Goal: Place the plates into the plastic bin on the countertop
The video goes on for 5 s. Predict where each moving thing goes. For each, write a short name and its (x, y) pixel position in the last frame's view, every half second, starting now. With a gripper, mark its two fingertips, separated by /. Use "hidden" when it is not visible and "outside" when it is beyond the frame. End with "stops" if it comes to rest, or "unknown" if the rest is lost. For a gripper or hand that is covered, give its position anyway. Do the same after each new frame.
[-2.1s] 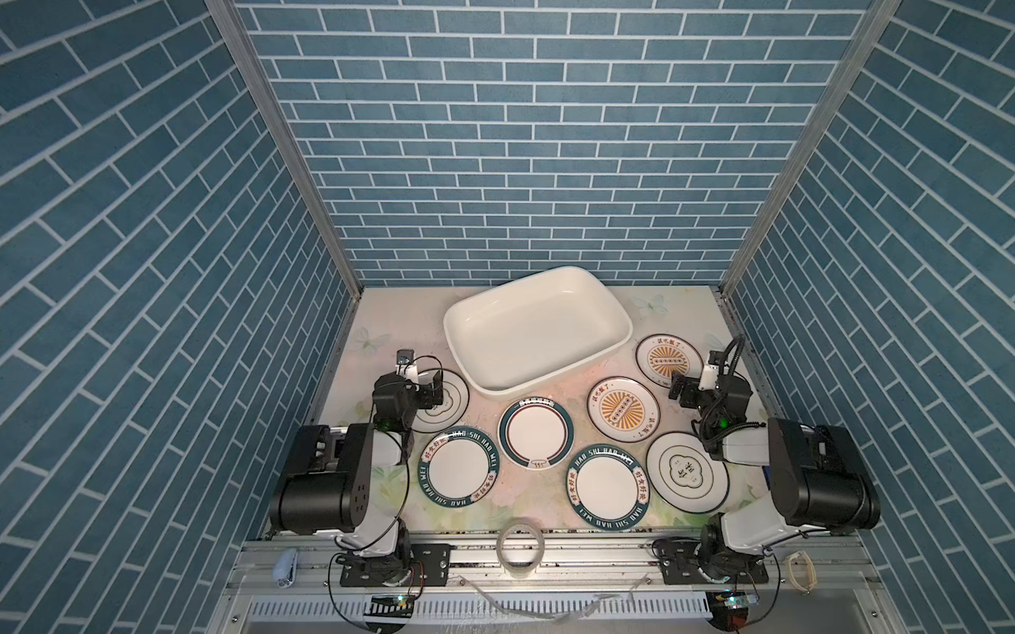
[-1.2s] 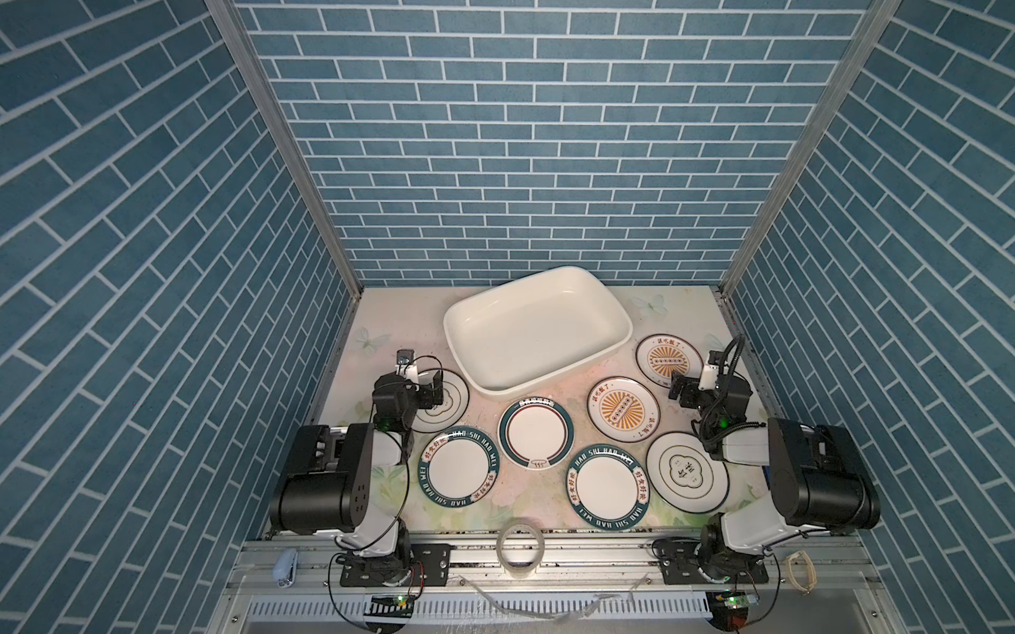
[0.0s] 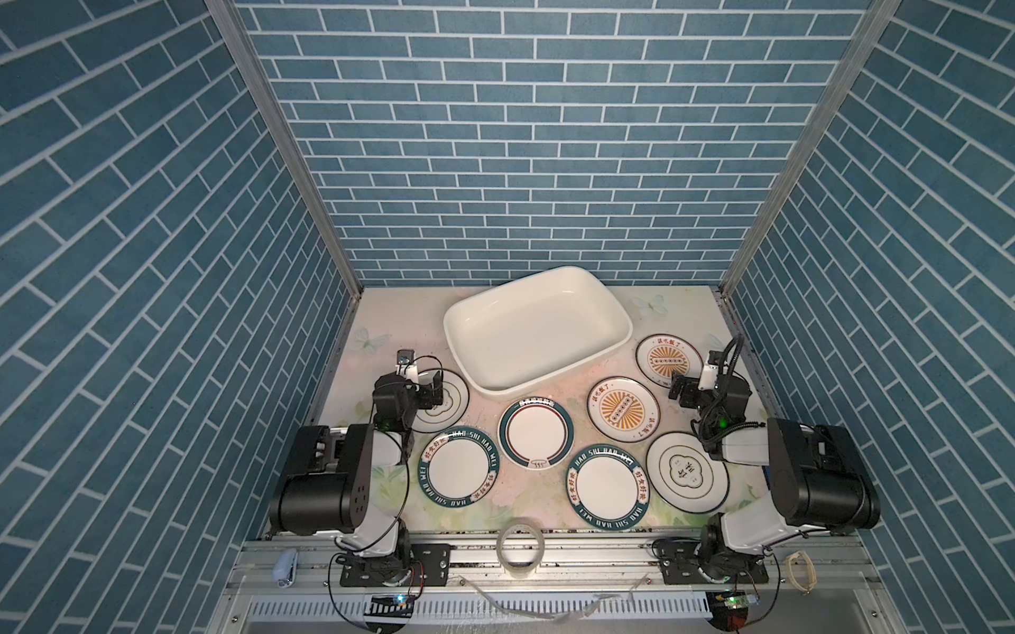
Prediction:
robot's left gripper: (400, 373)/(439, 374) (396, 357)/(436, 359) (393, 351)/(434, 357) (402, 314)/(445, 328) (456, 329)/(490, 349) (464, 330)/(497, 349) (468, 336)/(499, 355) (470, 334)/(501, 353) (473, 336)/(503, 354) stops
robot's right gripper: (674, 373)/(711, 377) (685, 369)/(724, 376) (702, 341)/(740, 357) (680, 368)/(706, 385) (668, 384)/(691, 402) (695, 381)/(713, 405) (698, 380)/(709, 401) (692, 376)/(698, 392) (693, 368)/(696, 379) stops

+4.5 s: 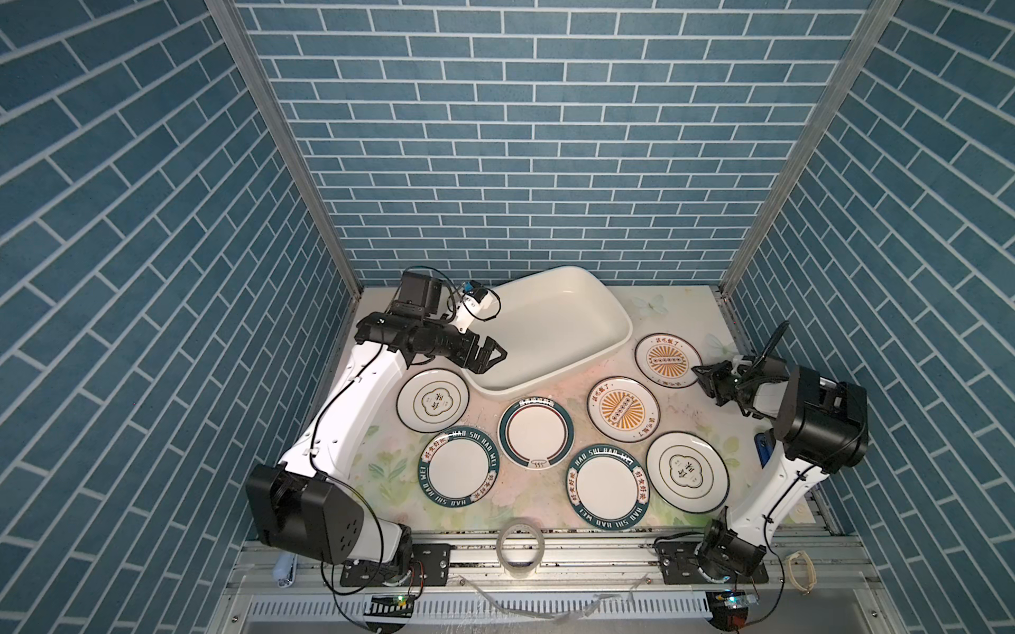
orange sunburst plate: (669, 360) (668, 359) (672, 354) (684, 343) (691, 338) (675, 334) (637, 323) (573, 311) (544, 323) (516, 336) (500, 343)
robot's left gripper: (475, 338)/(505, 356) (479, 338)/(508, 356) (479, 338)/(509, 356) (474, 330)/(506, 348) (467, 324)/(501, 341) (465, 324)/(500, 340) (457, 322)/(494, 338) (441, 312)/(481, 326) (444, 316)/(483, 330) (450, 319)/(488, 332) (453, 318)/(490, 331)
robot's right gripper: (692, 369)/(694, 375) (692, 371)/(693, 372) (697, 370)/(698, 371) (713, 355)/(714, 356) (721, 354)/(721, 355) (712, 353)/(713, 354) (677, 332)/(678, 333) (603, 309)/(604, 310) (550, 319)/(551, 320) (531, 331)/(532, 332) (523, 337)/(524, 337)

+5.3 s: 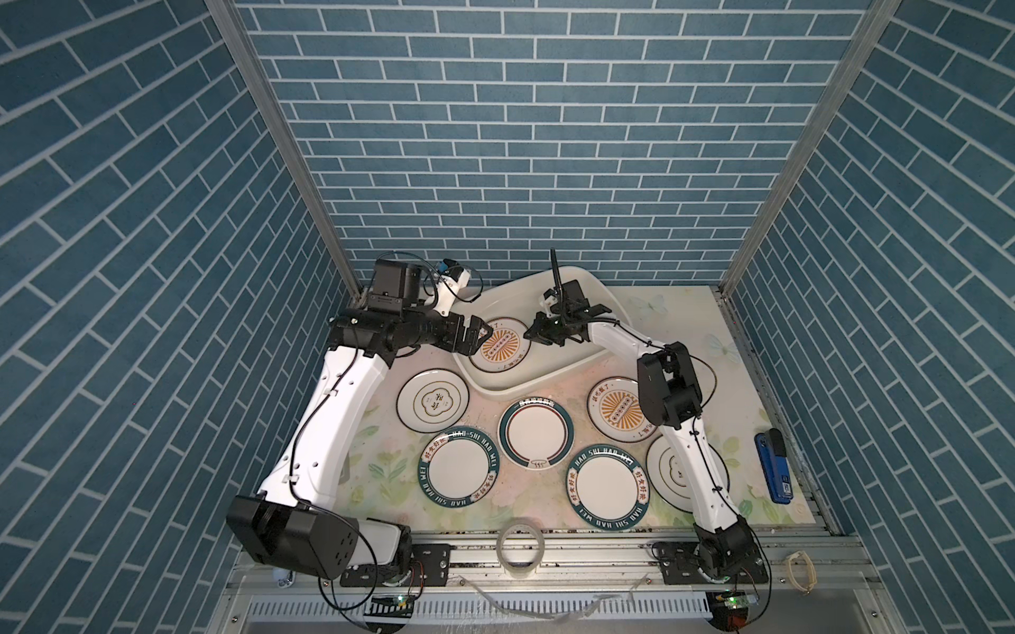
robot's left gripper: (454, 319)/(491, 332) (455, 321)/(492, 333) (456, 321)/(493, 333) (458, 322)/(493, 335) (468, 325)/(500, 339) (473, 335)/(503, 350) stops
robot's right gripper: (522, 336)/(523, 337) (522, 339)/(526, 340) (524, 329)/(533, 333) (562, 314)/(574, 317) (643, 369)/(655, 376) (660, 398)/(670, 407) (656, 403)/(664, 412) (653, 405)/(658, 412) stops

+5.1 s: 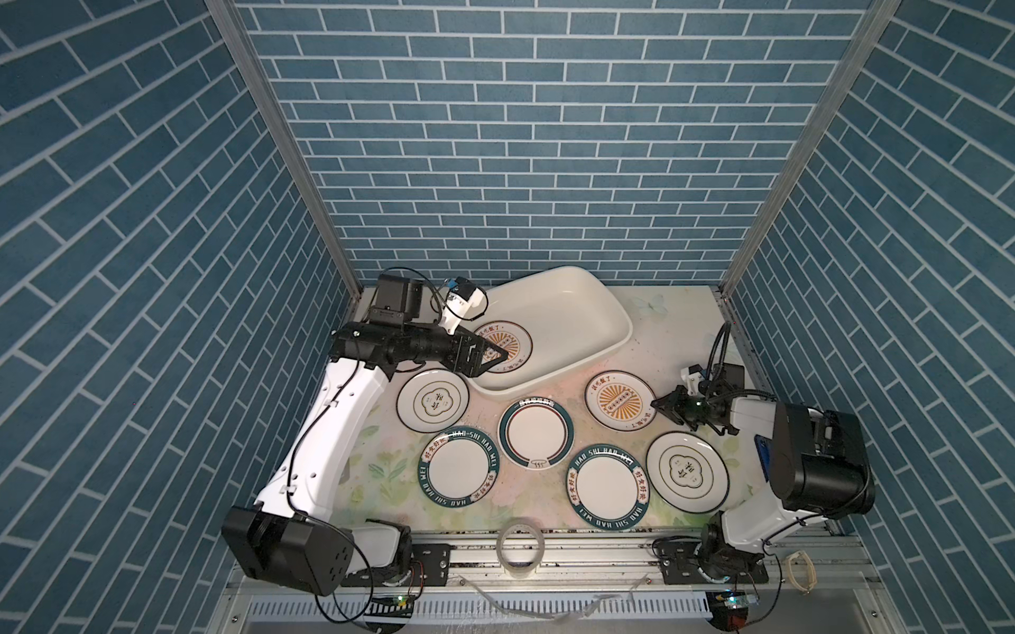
orange sunburst plate: (620, 399) (623, 398) (625, 397) (627, 395) (630, 393) (639, 392) (654, 393) (660, 385) (661, 368) (620, 330) (554, 314)
robot's left gripper: (479, 340)/(506, 355) (479, 340)/(507, 355) (479, 339)/(507, 355) (480, 339)/(508, 354) (481, 339)/(508, 354) (482, 339)/(509, 353) (481, 338)/(508, 352) (474, 330)/(504, 344) (471, 328)/(503, 342) (468, 325)/(500, 338) (458, 323)/(492, 337)
robot's right gripper: (653, 405)/(654, 406) (657, 402)/(657, 403) (660, 403)/(662, 404) (657, 404)/(660, 406) (657, 400)/(658, 401) (668, 396)/(669, 396) (686, 401)/(687, 401) (694, 402)/(695, 403) (698, 381)/(699, 382) (653, 327)/(654, 328) (579, 301)/(580, 301)

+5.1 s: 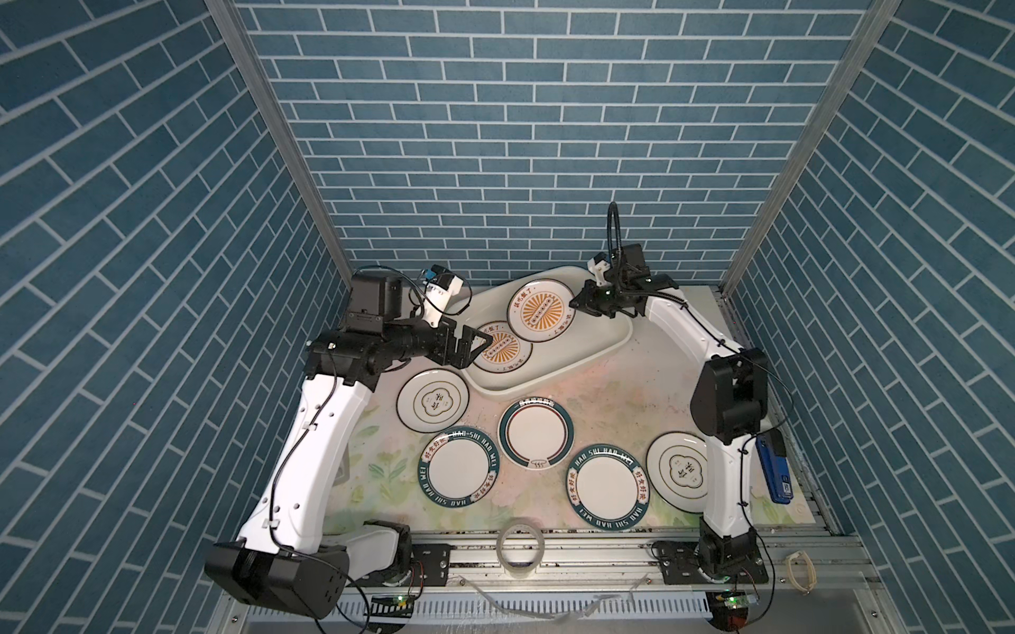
orange sunburst plate: (541, 311) (517, 331) (511, 335) (509, 338) (508, 339) (506, 340) stops
robot's right gripper: (568, 304)/(569, 305) (542, 325)/(543, 325) (535, 331)/(536, 331) (532, 333)/(533, 333) (530, 334)/(531, 335) (528, 335)/(530, 336) (527, 338)/(531, 340) (529, 342)/(534, 344) (530, 343)/(535, 345) (531, 343)/(537, 345) (580, 294)/(598, 296)

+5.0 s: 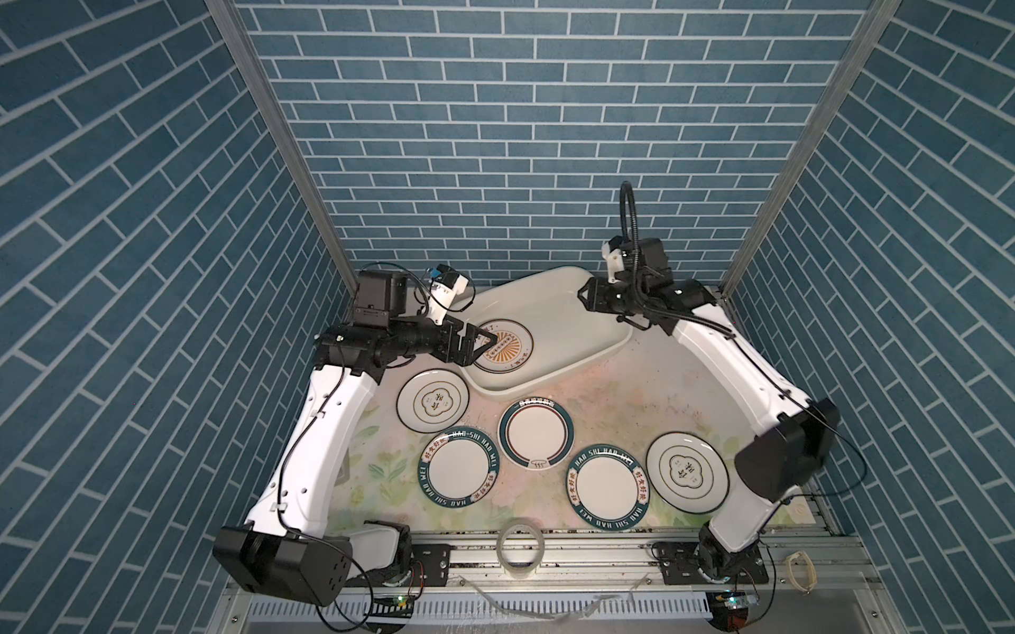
white plate with thin dark rim: (687, 472) (687, 472) (687, 472) (687, 472) (687, 472) (687, 472) (687, 472) (687, 472) (686, 471) (684, 466) (676, 453)
robot's left gripper: (463, 325)/(495, 339) (465, 321)/(496, 336) (468, 328)/(497, 346) (466, 325)/(496, 342) (461, 322)/(492, 343) (465, 319)/(495, 341) (467, 313)/(497, 336) (470, 304)/(500, 324) (475, 299)/(504, 318) stops
robot's right gripper: (580, 294)/(598, 296) (675, 382)/(710, 397) (704, 442)/(743, 475) (707, 461)/(740, 500) (695, 463)/(724, 504) (685, 461)/(712, 501) (682, 445)/(709, 484) (695, 452)/(728, 489) (689, 472)/(721, 511) (680, 467)/(709, 506) (679, 451)/(703, 487)

